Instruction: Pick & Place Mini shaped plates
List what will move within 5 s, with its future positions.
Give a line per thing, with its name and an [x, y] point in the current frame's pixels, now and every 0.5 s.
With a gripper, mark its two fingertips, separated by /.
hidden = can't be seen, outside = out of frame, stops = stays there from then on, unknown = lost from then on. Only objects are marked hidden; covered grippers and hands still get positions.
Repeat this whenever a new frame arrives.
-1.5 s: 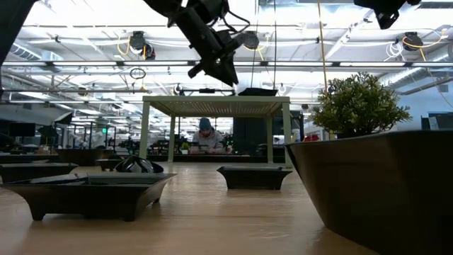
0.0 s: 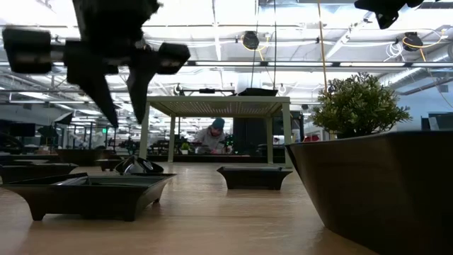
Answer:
glossy black mini dish: [139, 166] [145, 162] [151, 157] [160, 147] [179, 115] [198, 83] [213, 71] [216, 81] [215, 83] [221, 88] hidden
robot's left gripper: [142, 125]/[120, 128] [140, 170]/[117, 175] [128, 179]/[126, 179] [160, 132]/[159, 132] [232, 40]/[232, 39] [222, 53]/[223, 52] [217, 63]/[218, 63] [224, 76]/[224, 76] [220, 76]/[220, 76] [226, 86]/[226, 86] [225, 87]/[225, 87]
robot's right gripper: [363, 0]/[358, 9] [357, 7]/[354, 15] [357, 7]/[354, 16] [356, 8]/[353, 17] outside stops

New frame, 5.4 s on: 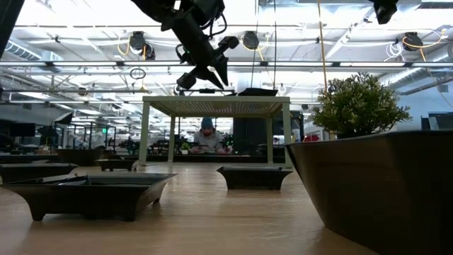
small black footed dish: [117, 165] [117, 165] [117, 165] [117, 165] [117, 165] [127, 164] [138, 160] [158, 98] [182, 61] [191, 89] hidden
robot's left gripper: [224, 88]/[227, 85] [218, 53]/[222, 49] [142, 68]/[144, 65] [125, 132]/[118, 133] [121, 161]/[114, 164] [120, 170]/[117, 171] [127, 166]/[127, 166] [161, 79]/[161, 79] [181, 73]/[182, 73] [191, 97]/[191, 97] [190, 92]/[191, 94]

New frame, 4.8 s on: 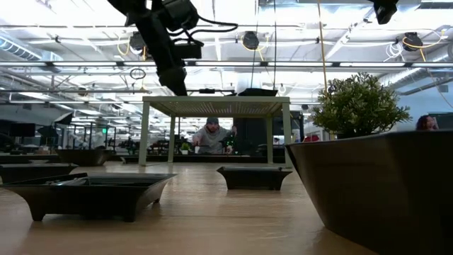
small black flared dish: [26, 167] [26, 167] [26, 167] [26, 167] [26, 167] [37, 158] [57, 142] [86, 126] [129, 109] [172, 92] [192, 87]
robot's left gripper: [188, 99]/[189, 100] [183, 72]/[185, 74] [80, 85]/[78, 83] [34, 142]/[28, 142] [5, 166]/outside outside [22, 140]/[22, 140] [91, 112]/[90, 112] [189, 50]/[189, 50] [193, 81]/[193, 81] [194, 91]/[194, 91]

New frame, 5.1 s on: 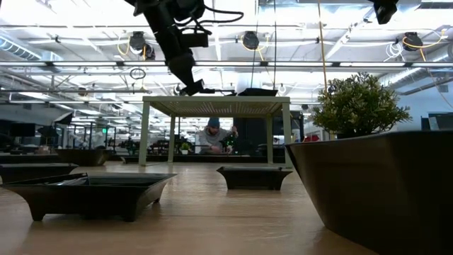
black rectangular dish: [35, 174] [35, 174] [35, 174] [35, 174] [35, 174] [35, 174] [35, 174] [35, 174] [45, 168] [172, 71] [196, 56]
robot's left gripper: [195, 89]/[195, 89] [194, 90]/[194, 90] [191, 92]/[191, 92] [192, 89]/[193, 91] [149, 72]/[149, 70] [73, 113]/[65, 105] [78, 148]/[84, 141] [42, 170]/[45, 167] [55, 170]/[55, 170] [166, 77]/[166, 77] [191, 59]/[191, 59]

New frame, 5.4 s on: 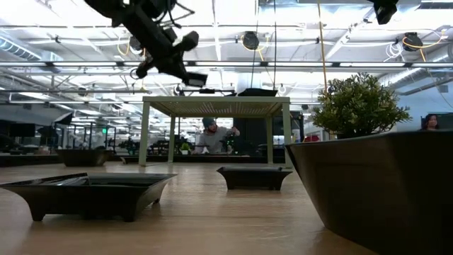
black rectangular dish: [195, 79] [193, 89] [191, 92] hidden hidden hidden hidden hidden hidden hidden hidden
robot's left gripper: [189, 79]/[189, 78] [188, 90]/[188, 90] [185, 94]/[185, 94] [186, 92]/[189, 90] [177, 74]/[187, 68] [127, 92]/[137, 90] [113, 120]/[126, 119] [111, 136]/[127, 135] [113, 156]/[129, 153] [111, 156]/[128, 153] [110, 159]/[126, 156]

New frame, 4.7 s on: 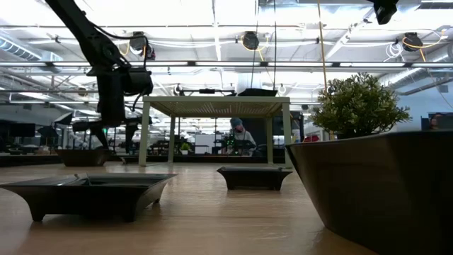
shallow black tray: [138, 160] [138, 160] [137, 153] [139, 115] [161, 70] [187, 73] [192, 85] [192, 90] [192, 91] [192, 93] [193, 95]
robot's left gripper: [112, 156]/[128, 153] [114, 161]/[130, 159] [121, 160]/[122, 160] [123, 112]/[123, 112] [156, 66]/[157, 65] [182, 72]/[182, 72] [189, 85]/[189, 85] [185, 91]/[186, 90] [186, 92]/[186, 92] [186, 92]/[190, 89] [184, 71]/[190, 66]

